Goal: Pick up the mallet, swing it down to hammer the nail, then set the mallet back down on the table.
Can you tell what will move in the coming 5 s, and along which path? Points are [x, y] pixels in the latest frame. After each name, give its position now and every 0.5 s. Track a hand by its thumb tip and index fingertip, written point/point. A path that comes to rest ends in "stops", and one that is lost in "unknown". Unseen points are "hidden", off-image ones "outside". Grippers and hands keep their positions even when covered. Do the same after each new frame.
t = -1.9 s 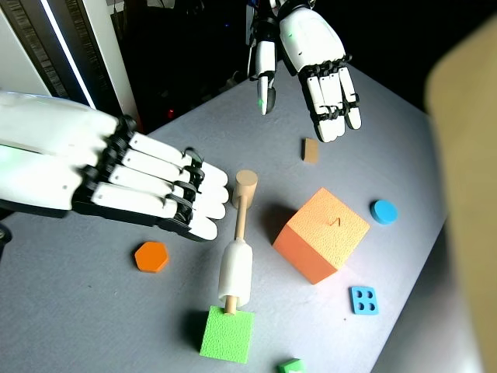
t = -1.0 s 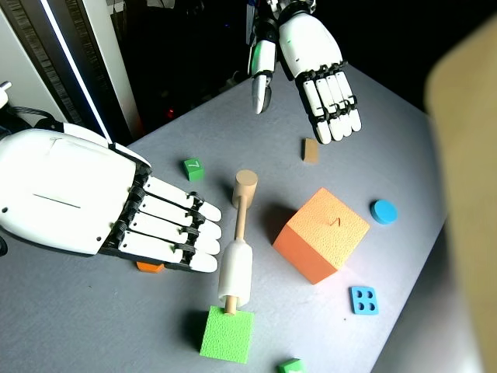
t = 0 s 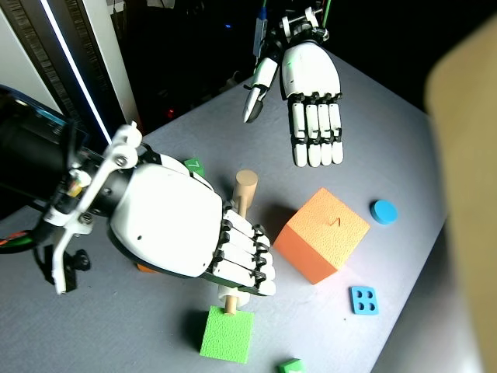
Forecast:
left robot hand: [214, 199]/[269, 244] [231, 202]/[283, 242] [236, 213]/[283, 257] [236, 222]/[282, 263] [233, 229]/[280, 266] [232, 236]/[278, 269] [232, 238]/[277, 269] [232, 240]/[277, 268] [232, 242]/[276, 267] [234, 241]/[269, 258] [234, 240]/[262, 251]
right robot hand: [247, 121]/[301, 166] [247, 124]/[297, 169] [252, 132]/[302, 177] [258, 142]/[310, 187] [262, 149]/[314, 194] [264, 154]/[316, 199] [262, 156]/[313, 201] [258, 157]/[310, 203] [255, 159]/[307, 204] stops

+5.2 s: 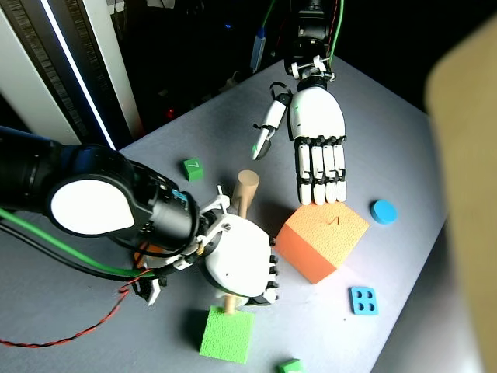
wooden mallet with white grip: [238, 246] [222, 244] [205, 236] [192, 236] [223, 231] [272, 220] [304, 221] [301, 244] [298, 258] [307, 256] [277, 270]
left robot hand: [234, 240]/[259, 249] [221, 236]/[242, 247] [206, 224]/[226, 239] [194, 218]/[218, 238] [224, 210]/[251, 231] [270, 198]/[299, 219] [301, 199]/[331, 221] [299, 222]/[327, 245] [296, 237]/[325, 260] [304, 234]/[337, 259] [267, 245]/[297, 271]

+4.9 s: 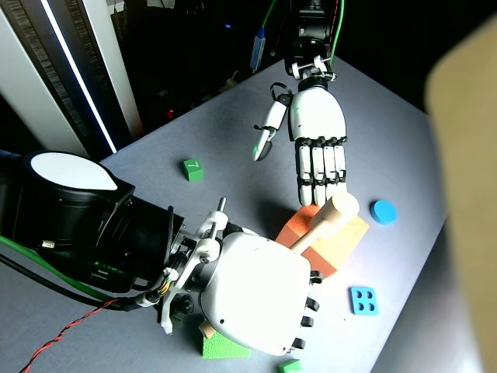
wooden mallet with white grip: [278, 270] [253, 255] [213, 237] [208, 228] [220, 224] [218, 225] [218, 227] [218, 230] [220, 234] [222, 238] [224, 242]
left robot hand: [268, 245]/[298, 271] [246, 231]/[277, 256] [212, 215]/[238, 235] [209, 209]/[230, 225] [220, 208]/[239, 222] [217, 210]/[235, 224] [215, 211]/[242, 231] [214, 213]/[249, 239] [210, 213]/[252, 242] [205, 213]/[254, 244] [200, 213]/[256, 246]
right robot hand: [256, 160]/[306, 205] [256, 160]/[306, 205] [256, 161]/[306, 206] [264, 157]/[316, 202] [274, 150]/[332, 195] [280, 142]/[342, 189] [276, 139]/[336, 187] [271, 136]/[330, 185] stops

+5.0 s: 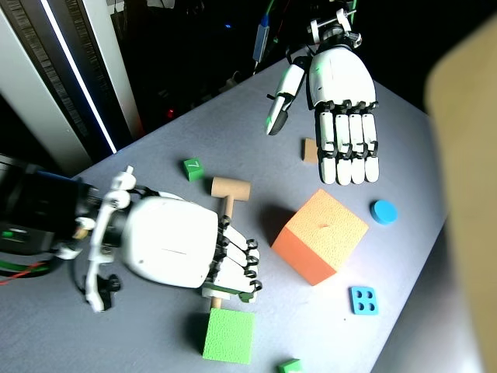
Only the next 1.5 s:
left robot hand: [200, 213]/[256, 246] [201, 192]/[247, 235] [183, 193]/[220, 227] [175, 204]/[166, 225]
right robot hand: [269, 134]/[328, 183] [271, 135]/[326, 179] [277, 136]/[314, 156] [266, 134]/[286, 144]

